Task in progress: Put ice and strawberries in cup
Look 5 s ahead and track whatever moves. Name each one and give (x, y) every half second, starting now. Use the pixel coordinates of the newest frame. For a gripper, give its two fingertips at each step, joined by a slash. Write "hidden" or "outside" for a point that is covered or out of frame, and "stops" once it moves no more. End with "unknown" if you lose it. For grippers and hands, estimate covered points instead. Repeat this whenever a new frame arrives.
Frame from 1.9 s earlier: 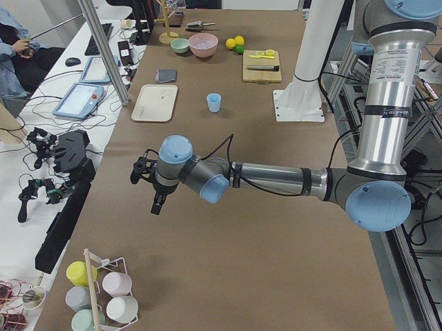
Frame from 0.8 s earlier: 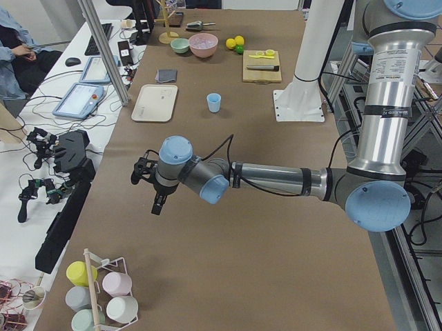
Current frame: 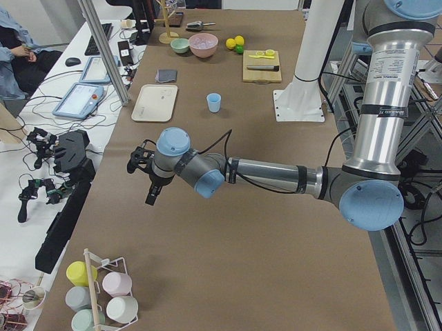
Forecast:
robot's right gripper: (200, 4)/outside (200, 4)/outside (199, 9)/(199, 4) (200, 24)/(201, 20) (206, 39)/(207, 34) (210, 45)/(210, 40) (211, 47)/(211, 41) (212, 48)/(211, 43) (212, 47)/(212, 45) (212, 47)/(211, 45) (208, 45)/(208, 43)

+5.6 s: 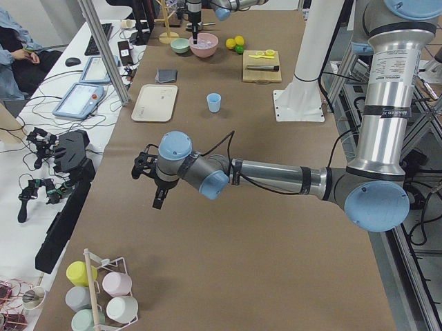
clear ice cube: (195, 43) (195, 55) (204, 68) (214, 82) hidden hidden hidden hidden hidden hidden hidden
robot's right gripper: (195, 46)/(195, 43) (196, 58)/(196, 55) (204, 72)/(204, 70) (215, 86)/(214, 83) (214, 92)/(213, 89) (214, 96)/(213, 93) (215, 98)/(214, 94) (208, 91)/(207, 83) (196, 66)/(195, 60) (200, 44)/(198, 39) (210, 37)/(207, 31)

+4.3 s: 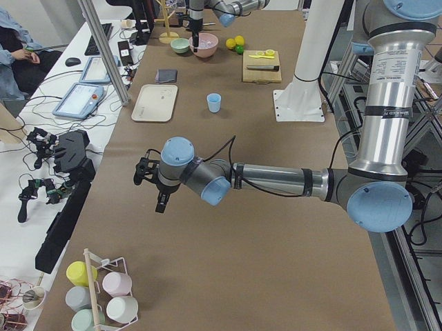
robot's right gripper: (195, 53)/(194, 47) (207, 38)/(204, 32) (209, 40)/(206, 34) (204, 43)/(201, 37) (206, 40)/(203, 34) (207, 46)/(203, 40) (206, 48)/(203, 43) stops

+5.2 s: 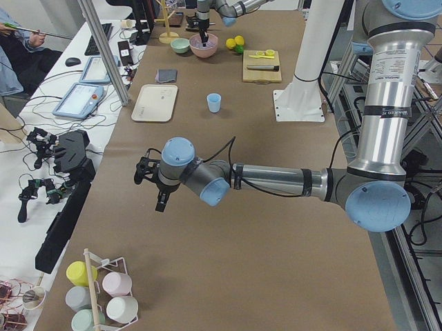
clear ice cube: (204, 46) (204, 45) (203, 43) (201, 43) (198, 45) (195, 48) (207, 67) (215, 80) (214, 85) (213, 90) (215, 92)
robot's right gripper: (204, 47)/(203, 46) (204, 47)/(203, 46) (204, 46)/(203, 44) (204, 41)/(203, 40) (198, 40)/(197, 38) (196, 49)/(195, 48) (205, 67)/(204, 65) (220, 84)/(220, 82) (219, 90)/(218, 88) (215, 92)/(215, 90) (218, 96)/(218, 93)

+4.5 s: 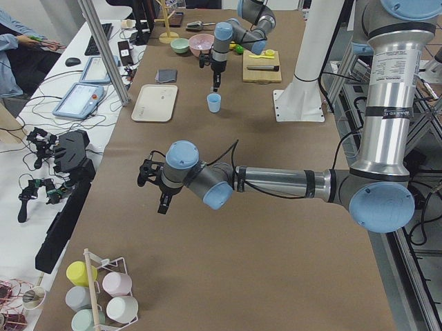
robot's right gripper: (215, 92)/(215, 90) (218, 96)/(218, 93) (218, 96)/(217, 93) (216, 99)/(216, 93) (207, 88)/(207, 82) (201, 62)/(200, 57) (199, 45)/(197, 39) (205, 39)/(202, 34) (207, 39)/(204, 33) (207, 44)/(204, 39) (207, 47)/(204, 42)

